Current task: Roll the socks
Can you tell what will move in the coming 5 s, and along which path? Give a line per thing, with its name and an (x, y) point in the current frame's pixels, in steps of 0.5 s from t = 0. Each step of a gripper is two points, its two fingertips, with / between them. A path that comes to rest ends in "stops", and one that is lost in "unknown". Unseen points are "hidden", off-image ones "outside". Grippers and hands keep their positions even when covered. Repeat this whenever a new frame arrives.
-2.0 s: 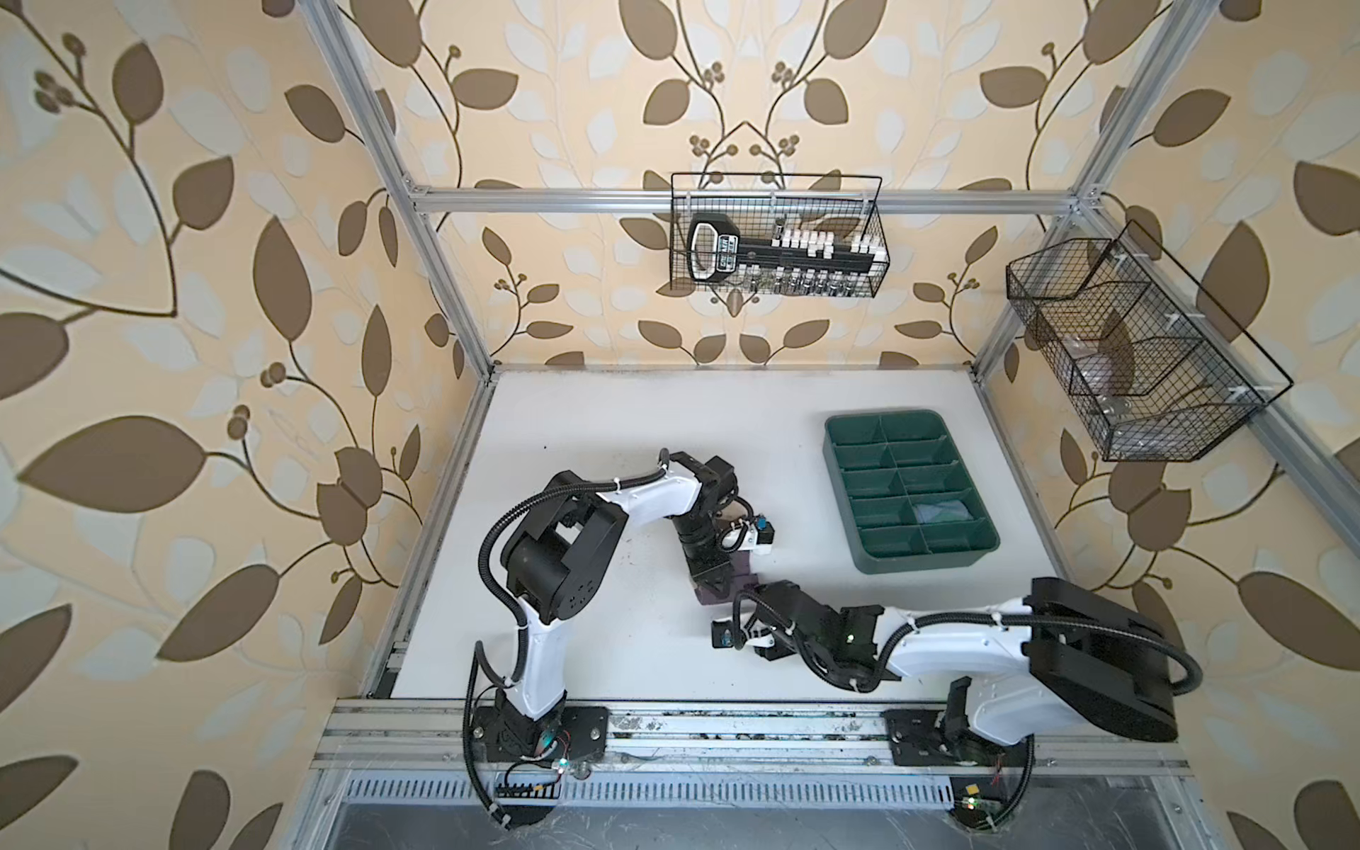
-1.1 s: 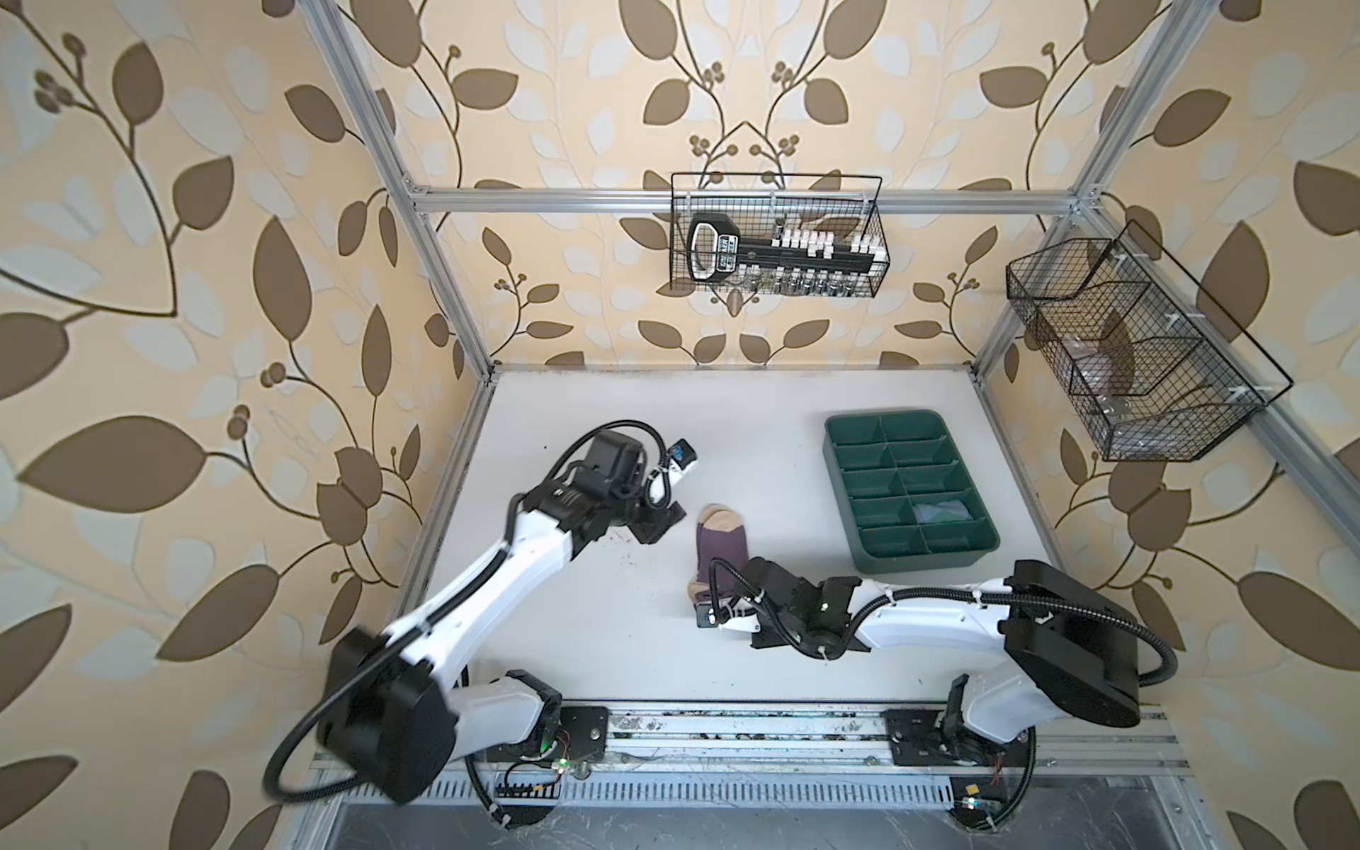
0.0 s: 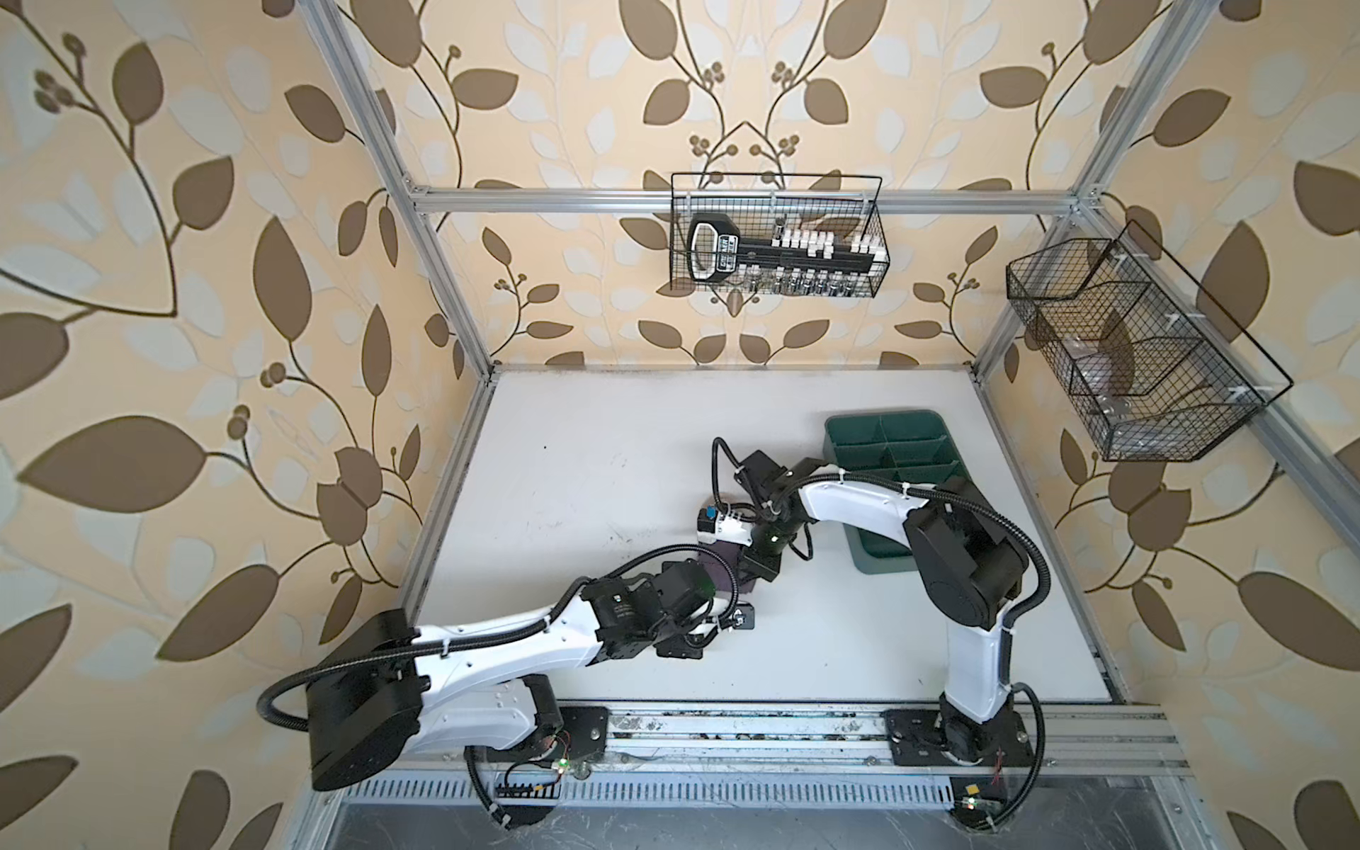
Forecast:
robot's left gripper: (699, 574)/(698, 630) (711, 581)/(711, 596) (708, 566)/(709, 571) (722, 566)/(723, 570) (722, 566)/(724, 569) (717, 557)/(726, 572) (622, 467)/(660, 502) (681, 531)/(695, 588) (723, 567)/(721, 614) (734, 566)/(733, 593) (733, 562)/(733, 565)
robot's right gripper: (736, 581)/(737, 579) (736, 581)/(737, 579) (762, 526)/(769, 512) (776, 570)/(785, 539) (751, 582)/(748, 553) (737, 564)/(737, 562) (743, 579)/(742, 576) (743, 570)/(743, 569) (746, 566)/(746, 563) stops

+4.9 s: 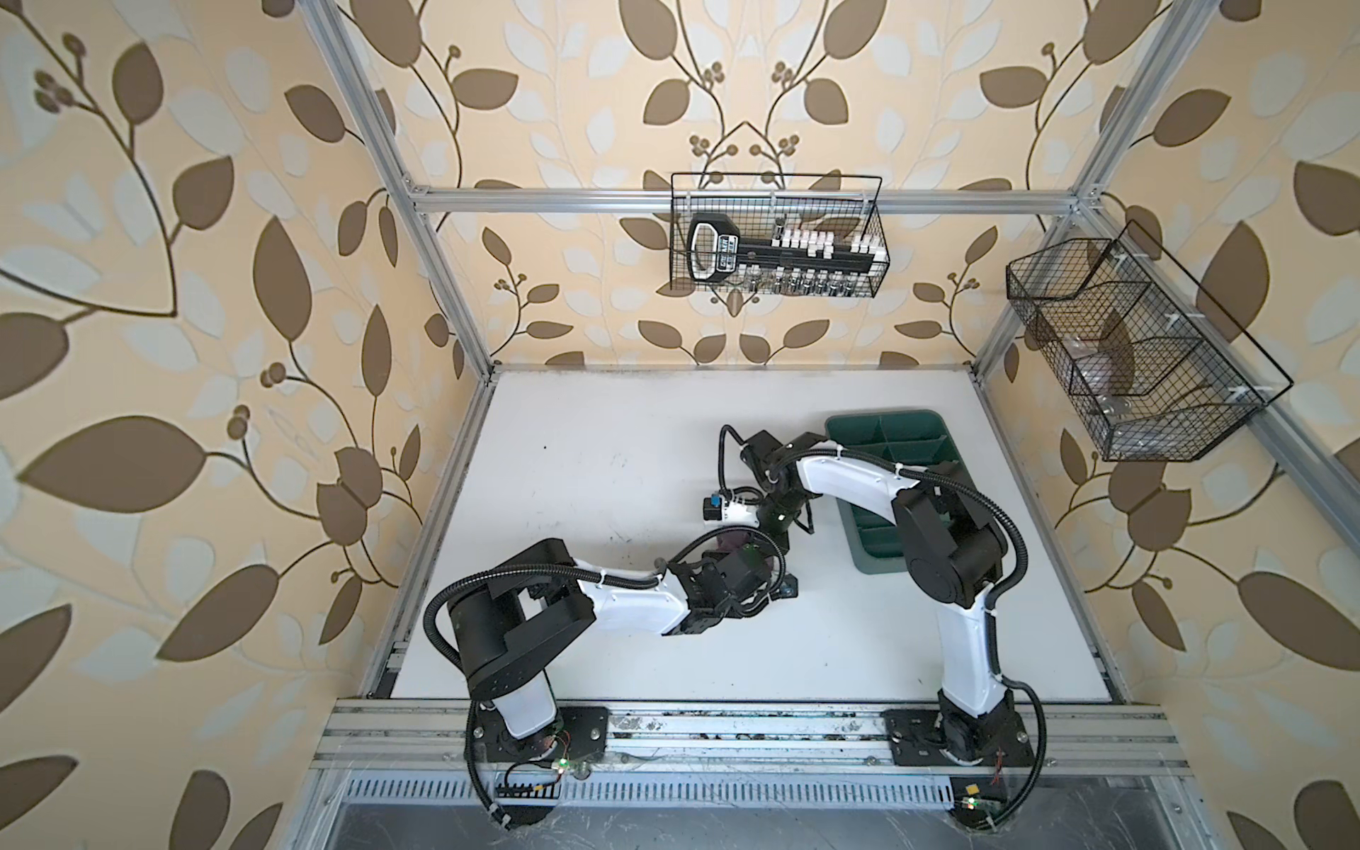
purple and beige socks: (742, 540) hidden (744, 533) (744, 533) (744, 533) (744, 533) (745, 534) (745, 537) (750, 547) (747, 560) (743, 574)
robot's left gripper: (733, 564)/(733, 570) (731, 577)/(732, 581) (718, 575)/(720, 580) (719, 517)/(732, 557) (730, 538)/(733, 581) (735, 542)/(736, 571) (738, 545)/(739, 549) (746, 548)/(747, 550) (751, 557)/(752, 559) (752, 560)/(753, 561) (717, 513)/(736, 537)
robot's right gripper: (745, 565)/(745, 561) (765, 533)/(769, 514) (825, 477)/(846, 457) (813, 484)/(834, 465) (826, 508)/(847, 492) (840, 520)/(862, 506) (834, 530)/(851, 513) (795, 629)/(796, 595) (771, 594)/(769, 560) (759, 571)/(758, 554) (755, 574)/(754, 568)

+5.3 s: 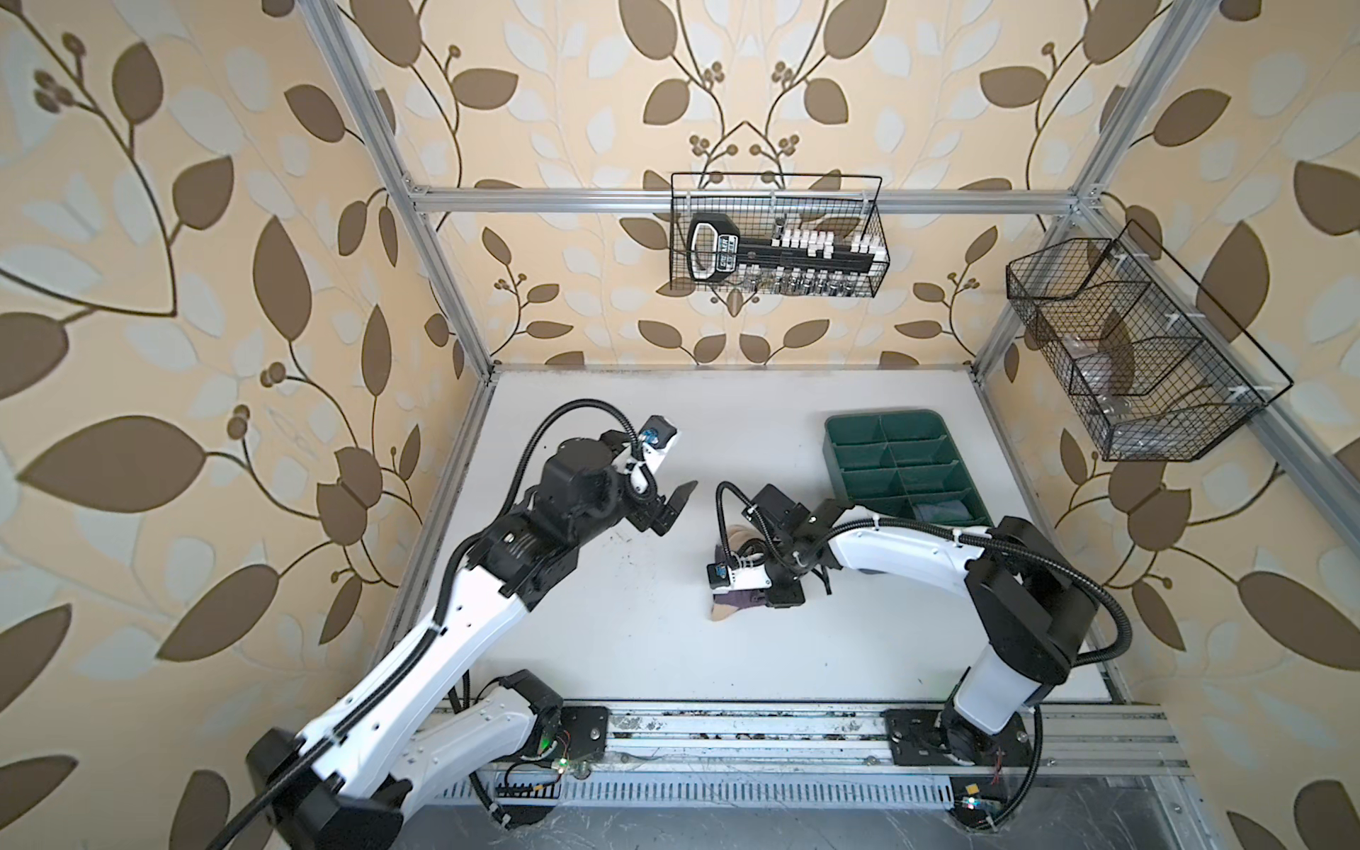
robot's left gripper: (647, 441)/(694, 484) (677, 495)/(702, 551) (726, 585)/(722, 634) (733, 565)/(733, 585) (743, 567)/(744, 577) (740, 586)/(743, 593) (743, 587)/(748, 593) (745, 590)/(750, 595) (722, 559)/(737, 575) (619, 453)/(652, 479) (695, 571)/(698, 619)
robot's right gripper: (754, 599)/(753, 594) (753, 593)/(753, 589) (752, 585)/(752, 580) (753, 581)/(753, 577) (770, 548)/(772, 533) (831, 468)/(851, 448) (795, 608)/(793, 580) (770, 595)/(769, 571) (758, 587)/(758, 583) stops

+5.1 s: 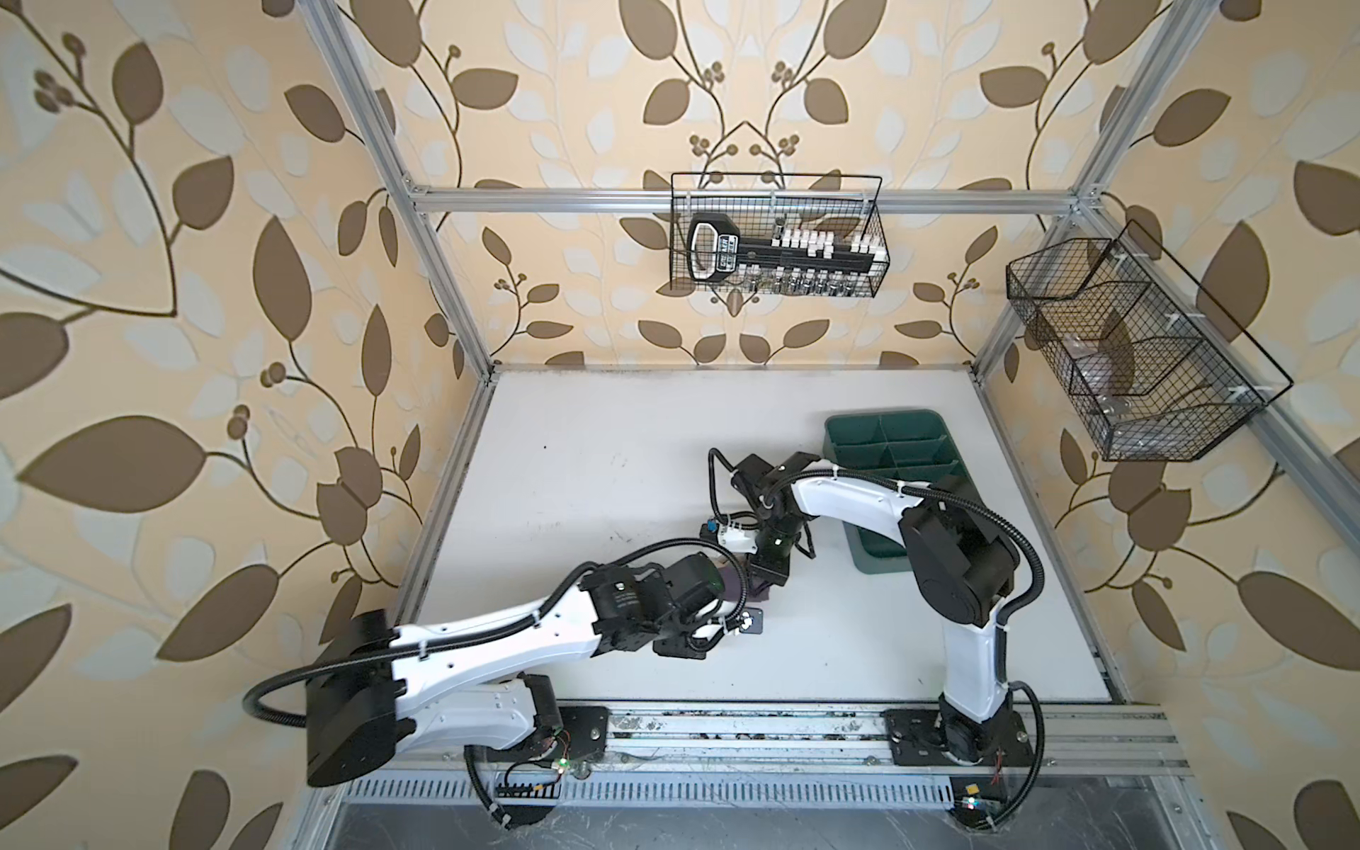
robot's left gripper: (703, 588)/(700, 633) (726, 576)/(725, 596) (736, 575)/(737, 586) (743, 603)/(747, 612) (741, 597)/(745, 601) (740, 596)/(745, 600) (722, 565)/(733, 582) (606, 441)/(660, 475) (722, 563)/(720, 620) (732, 554)/(732, 592) (738, 569)/(738, 575)
robot's right gripper: (752, 592)/(753, 589) (753, 590)/(753, 588) (766, 561)/(771, 544) (825, 457)/(845, 436) (777, 610)/(781, 573) (766, 605)/(761, 577) (756, 596)/(755, 589) (757, 604)/(757, 597) (754, 592)/(753, 586) (752, 586)/(752, 581) (759, 580)/(758, 566)

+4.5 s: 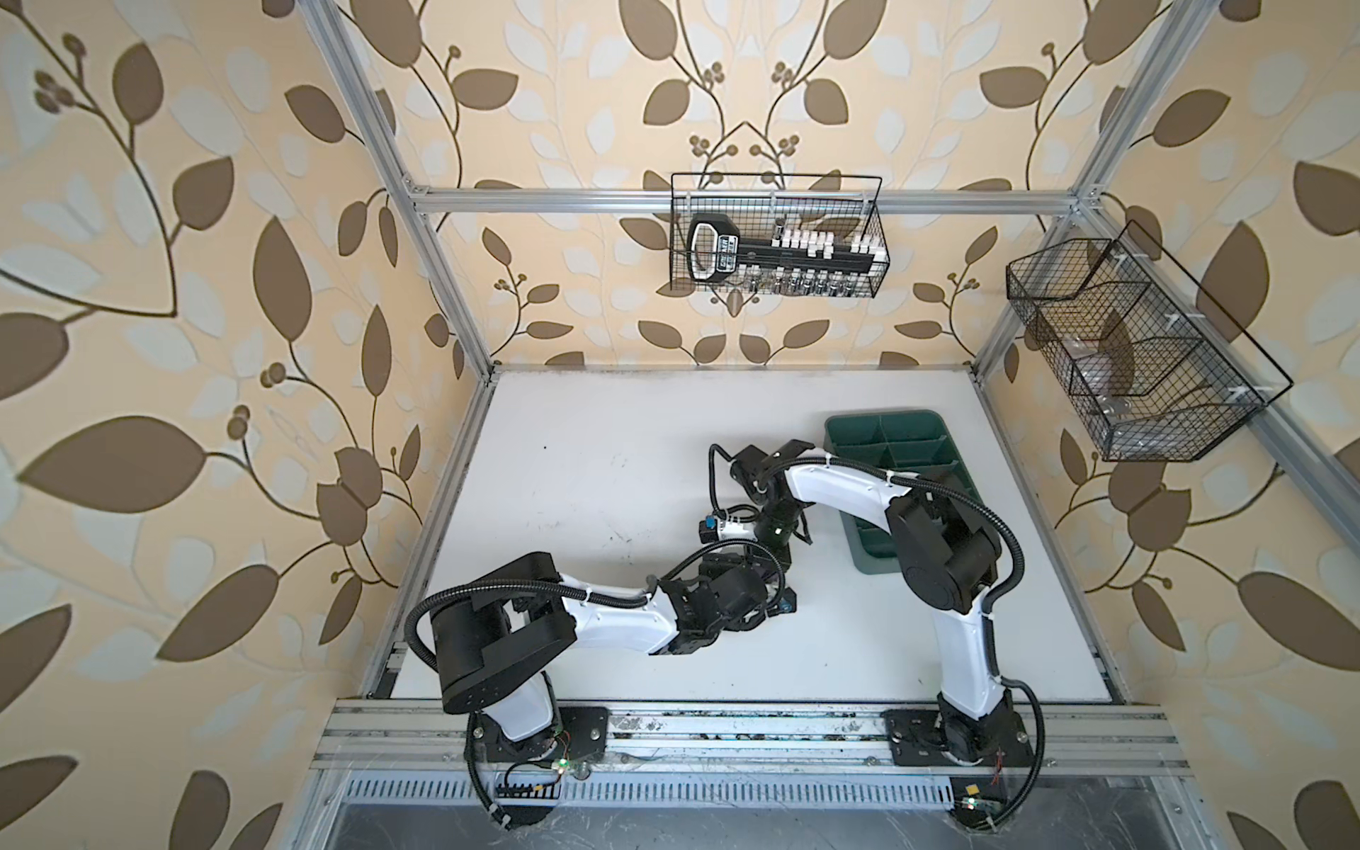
purple and beige socks: hidden hidden hidden (748, 597) (743, 596) (734, 583) (707, 548) (684, 540) hidden hidden (722, 525)
green divided organizer tray: (907, 489) (907, 489) (907, 489) (907, 489) (893, 478) (866, 477) (807, 504) (778, 518) stops
robot's left gripper: (732, 554)/(732, 592) (738, 569)/(738, 575) (723, 564)/(725, 573) (726, 591)/(728, 601) (723, 600)/(725, 610) (714, 580)/(716, 590) (673, 531)/(678, 541) (662, 533)/(667, 543) (716, 505)/(720, 514) (741, 502)/(745, 510) (719, 515)/(722, 523)
robot's right gripper: (752, 586)/(752, 581) (759, 580)/(758, 566) (821, 460)/(838, 439) (829, 485)/(846, 475) (838, 480)/(851, 474) (811, 488)/(813, 487) (729, 511)/(731, 511) (715, 481)/(737, 482) (877, 458)/(895, 464) (872, 509)/(890, 514) (864, 511)/(882, 515)

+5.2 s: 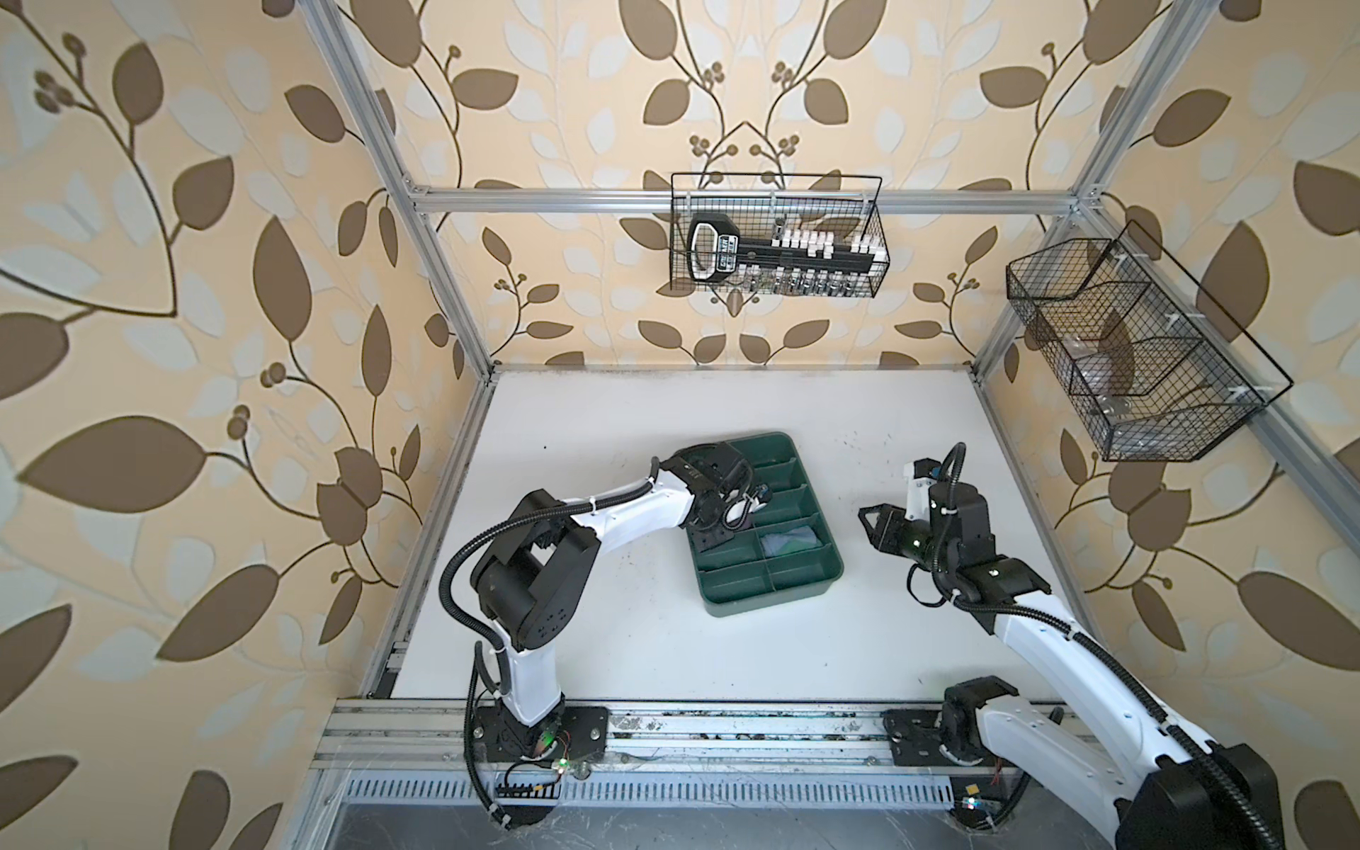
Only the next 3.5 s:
robot's left gripper: (711, 524)/(714, 532) (710, 507)/(723, 539) (690, 459)/(722, 500) (563, 467)/(627, 476) (549, 474)/(612, 478) (520, 501)/(575, 493) (535, 498)/(587, 492) (535, 504)/(585, 497)
robot's right gripper: (861, 512)/(878, 517) (858, 510)/(880, 515) (845, 486)/(868, 487) (795, 489)/(811, 485) (792, 501)/(796, 500) (867, 439)/(896, 442) (908, 521)/(939, 524) (888, 496)/(943, 498)

